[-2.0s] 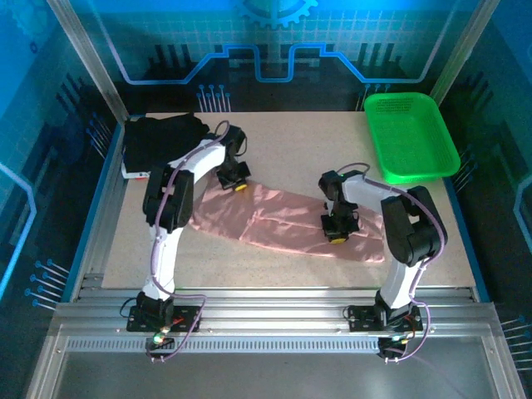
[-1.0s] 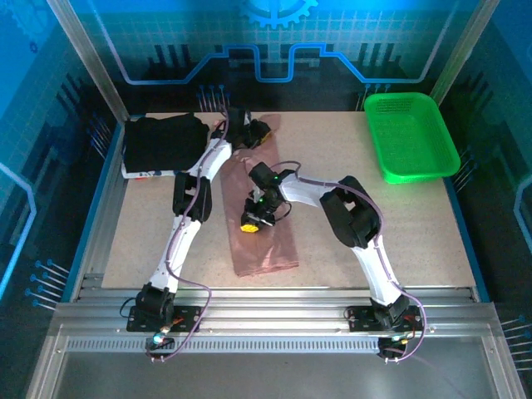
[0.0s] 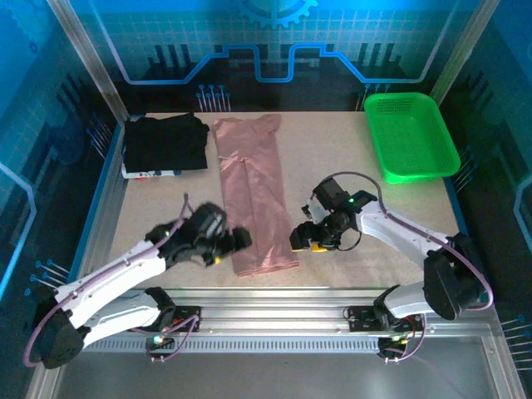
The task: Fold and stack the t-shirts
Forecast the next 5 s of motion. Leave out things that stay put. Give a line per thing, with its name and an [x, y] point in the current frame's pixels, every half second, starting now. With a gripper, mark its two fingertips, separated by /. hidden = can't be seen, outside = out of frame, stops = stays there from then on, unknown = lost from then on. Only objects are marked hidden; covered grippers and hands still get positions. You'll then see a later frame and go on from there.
pink t-shirt with cartoon print: [255, 195] [255, 195] [255, 195] [255, 195] [255, 195] [255, 195] [255, 195] [255, 200] [254, 206] [254, 189] [252, 183]
robot's left gripper: [227, 252]/[249, 241] [221, 281]/[237, 269] [223, 281]/[237, 271] [223, 280]/[236, 270] [236, 268]/[248, 257] [230, 272]/[242, 261] [237, 271]/[248, 262] [242, 266]/[242, 265] [242, 276]/[243, 276] [241, 231]/[241, 231] [226, 191]/[227, 191]
robot's right gripper: [294, 248]/[311, 249] [287, 260]/[304, 261] [286, 260]/[302, 261] [286, 259]/[301, 260] [285, 258]/[301, 260] [284, 258]/[299, 259] [284, 258]/[299, 259] [287, 260]/[287, 260] [296, 269]/[297, 269] [291, 229]/[291, 229] [275, 179]/[275, 179]

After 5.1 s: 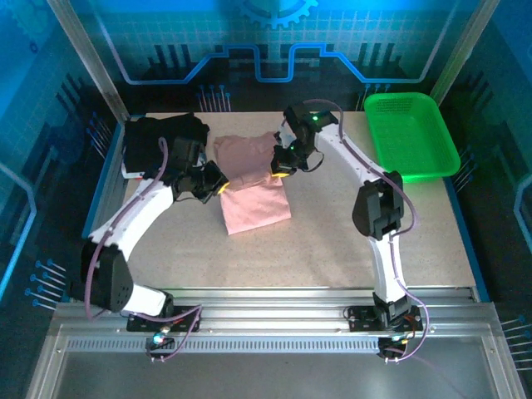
pink t-shirt with cartoon print: [252, 182] [253, 181] [253, 181] [253, 181] [253, 182] [254, 185] [263, 220] [265, 216] [268, 213] [269, 211] [268, 205]
robot's left gripper: [226, 184]/[226, 184] [228, 177]/[233, 171] [210, 156]/[222, 140] [220, 244]/[233, 227] [229, 230]/[238, 217] [234, 219]/[234, 218] [236, 253]/[236, 253] [233, 228]/[233, 228] [234, 200]/[234, 200] [232, 188]/[232, 188] [238, 179]/[238, 179]
robot's right gripper: [274, 175]/[274, 175] [266, 165]/[275, 170] [290, 150]/[305, 159] [284, 211]/[298, 219] [277, 213]/[289, 220] [287, 217]/[287, 217] [294, 254]/[294, 254] [292, 227]/[292, 227] [294, 200]/[295, 200] [290, 187]/[290, 187] [288, 179]/[289, 179]

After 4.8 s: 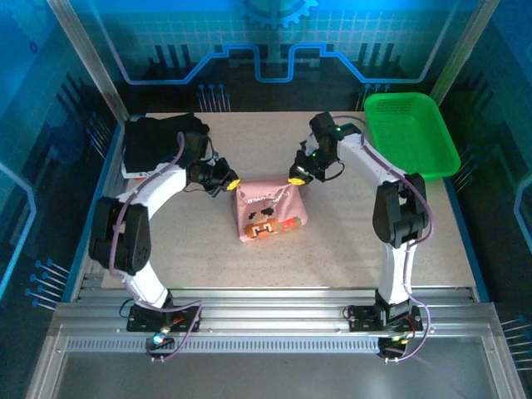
pink t-shirt with cartoon print: [269, 208] [264, 200] [262, 195] [262, 195] [263, 194] [263, 193] [252, 178] [232, 151] [208, 137] [184, 144] [174, 146]
robot's left gripper: [237, 182]/[238, 182] [231, 166]/[235, 160] [215, 171]/[228, 156] [220, 204]/[235, 190] [223, 211]/[239, 198] [236, 200]/[244, 193] [232, 178]/[234, 177] [225, 139]/[227, 139] [208, 110]/[209, 110] [174, 127]/[175, 127] [143, 143]/[144, 142]
robot's right gripper: [290, 181]/[291, 182] [281, 162]/[293, 170] [282, 167]/[300, 173] [274, 194]/[290, 201] [276, 199]/[292, 205] [276, 187]/[292, 192] [297, 182]/[314, 188] [299, 182]/[315, 189] [298, 183]/[315, 190] [296, 180]/[313, 189] [280, 178]/[298, 187]

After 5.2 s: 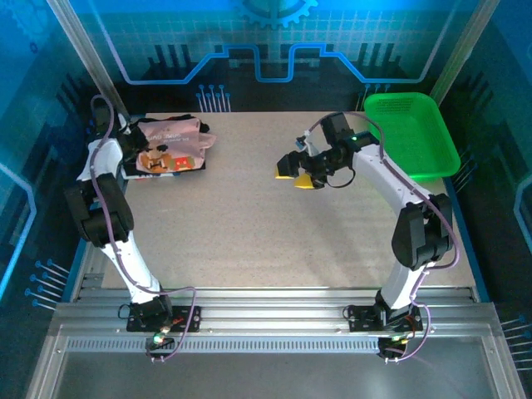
robot's left gripper: [142, 145]/[143, 144] [141, 144]/[153, 133] [116, 113]/[138, 97] [183, 127]/[207, 120] [190, 133]/[214, 129] [185, 142]/[206, 142] [195, 146]/[197, 146] [191, 146]/[214, 148] [152, 124]/[178, 113] [154, 151]/[175, 138] [148, 147]/[167, 130]
robot's right gripper: [276, 176]/[294, 185] [271, 181]/[290, 190] [263, 171]/[283, 180] [236, 156]/[252, 165] [242, 152]/[258, 163] [248, 161]/[263, 173] [254, 160]/[269, 171] [257, 165]/[272, 176] [262, 164]/[278, 175] [264, 164]/[280, 175] [265, 164]/[282, 174]

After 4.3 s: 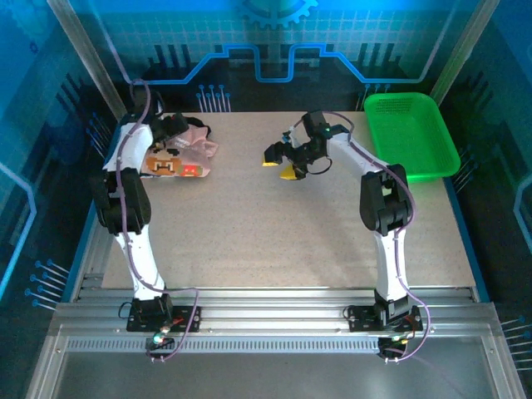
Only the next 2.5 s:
robot's left gripper: [159, 139]/[181, 127] [148, 152]/[168, 137] [126, 120]/[144, 99] [150, 189]/[174, 175] [171, 193]/[197, 189] [169, 186]/[197, 184]
robot's right gripper: [263, 164]/[279, 175] [265, 165]/[281, 176] [282, 155]/[302, 163] [366, 184]/[393, 192] [343, 190]/[371, 188] [345, 187]/[373, 184]

